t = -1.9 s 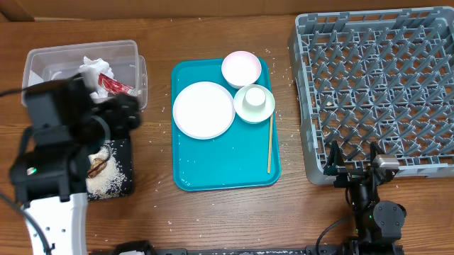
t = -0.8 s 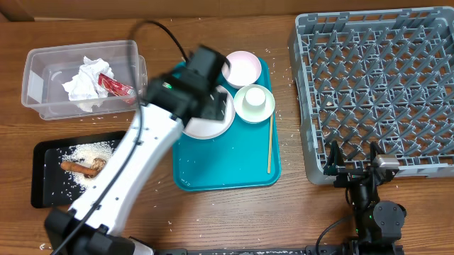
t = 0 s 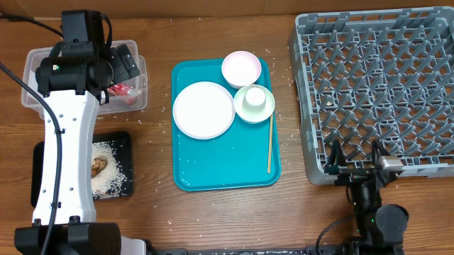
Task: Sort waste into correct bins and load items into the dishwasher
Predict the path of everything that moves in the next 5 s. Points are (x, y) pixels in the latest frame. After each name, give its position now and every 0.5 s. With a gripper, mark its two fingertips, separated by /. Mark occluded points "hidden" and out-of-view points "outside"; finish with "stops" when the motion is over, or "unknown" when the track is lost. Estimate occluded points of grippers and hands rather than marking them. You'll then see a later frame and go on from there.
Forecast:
white cup: (255, 98) (255, 98) (255, 98) (255, 98) hidden hidden hidden hidden (450, 90) (453, 96) (453, 94)
pale green bowl: (254, 104) (254, 104) (254, 104) (254, 104) (254, 104) (254, 104) (254, 104) (265, 99) stops
robot's right gripper: (335, 140)/(373, 139) (336, 169)/(360, 139) (330, 97)/(362, 86) (246, 79)/(279, 69) (234, 99)/(264, 89) (240, 102)/(271, 97) (250, 100)/(271, 98) (378, 29)/(404, 40) outside (451, 58)/outside outside

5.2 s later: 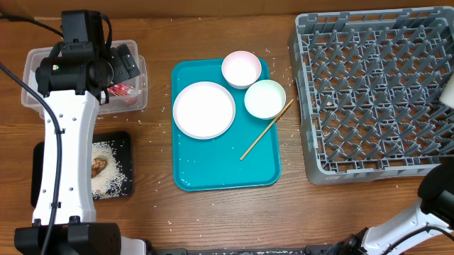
robot's right gripper: outside outside (450, 76)/outside outside outside outside outside outside (449, 93)/(449, 93) (449, 93)/(449, 93) outside

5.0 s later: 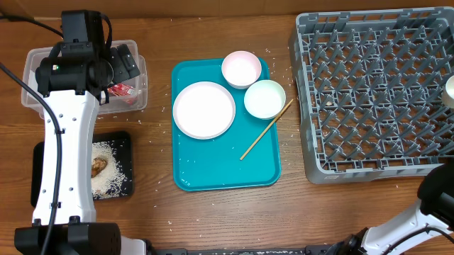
white cup: (453, 93) (452, 95) hidden (449, 96) (449, 96) (449, 96) (448, 95) (449, 94) (440, 82) (415, 58) (397, 55)
robot's right gripper: outside (451, 97)/(451, 97) (432, 107)/(432, 107) (442, 69)/outside (453, 55)/outside (429, 70)/(446, 91) (433, 69)/(449, 88) (444, 83)/(444, 83) outside (403, 44)/(403, 44) (396, 59)/(396, 59)

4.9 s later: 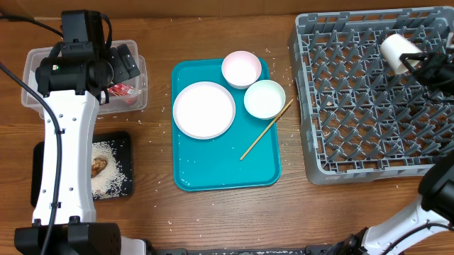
white cup: (399, 53) (389, 61) (393, 66) (397, 76) (400, 86) (403, 94) stops
robot's right gripper: (400, 57)/(400, 57) (392, 65)/(392, 65) (398, 72)/(398, 72) (404, 80)/(404, 80) (428, 97)/(428, 98) (441, 92)/(442, 94) (389, 71)/(393, 74) (280, 94)/(311, 106) (249, 129)/(275, 139) (250, 129)/(272, 142) (259, 136)/(268, 141)

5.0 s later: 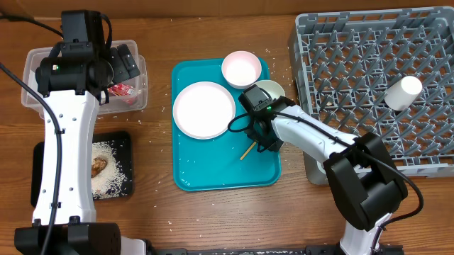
pale green bowl: (265, 99) (265, 99) (265, 99) (265, 99) (265, 99) (265, 99) (265, 99) (265, 99) (265, 99) (267, 104) (342, 57)
wooden chopstick: (267, 130) (272, 133) (324, 67) (331, 50) (315, 63) hidden hidden hidden hidden hidden hidden
robot's right gripper: (259, 136)/(268, 141) (269, 142)/(269, 142) (316, 82)/(316, 82) (325, 61)/(326, 61) (306, 76)/(326, 75) (277, 67)/(307, 64) (241, 104)/(271, 93) (249, 113)/(270, 103) (250, 116)/(259, 112) (250, 116)/(250, 116) (330, 43)/(330, 43)

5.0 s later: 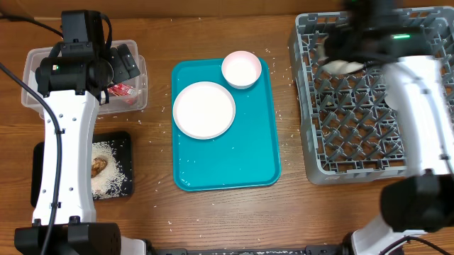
pale green bowl: (342, 57) (375, 34) (366, 35) (372, 34) (367, 30) (368, 30) (381, 38) (378, 51) stops
robot's right gripper: (330, 43)/(330, 43) (373, 15)/(373, 15) (371, 21)/(371, 22) (377, 19)/(377, 19) (371, 17)/(371, 17) (374, 20)/(374, 21) (398, 37)/(399, 40) (440, 39)/(443, 45) (395, 14)/(395, 14) (381, 42)/(382, 42) (394, 54)/(394, 54)

